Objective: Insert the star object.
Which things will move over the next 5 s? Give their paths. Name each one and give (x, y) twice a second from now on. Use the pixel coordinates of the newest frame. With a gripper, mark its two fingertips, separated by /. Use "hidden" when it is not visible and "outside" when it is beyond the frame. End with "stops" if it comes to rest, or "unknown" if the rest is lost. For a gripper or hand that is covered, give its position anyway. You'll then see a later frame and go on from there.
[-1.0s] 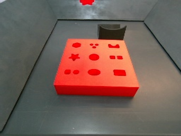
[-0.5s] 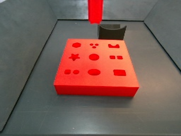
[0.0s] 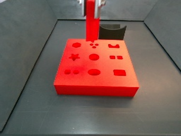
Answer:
red star-shaped peg: (92, 21) (79, 30) (76, 33) (74, 37) (74, 40) (73, 42) (72, 44) (74, 47) (73, 55) (74, 59) (74, 59)
gripper: (97, 18)/(83, 16) (81, 29)/(70, 25) (75, 32)/(66, 27) (76, 40)/(67, 35) (78, 40)/(69, 35) (73, 43)/(65, 38) (74, 43)/(66, 39) (75, 46)/(66, 41) (74, 54)/(66, 49) (75, 58)/(67, 53) (74, 59)/(67, 54)

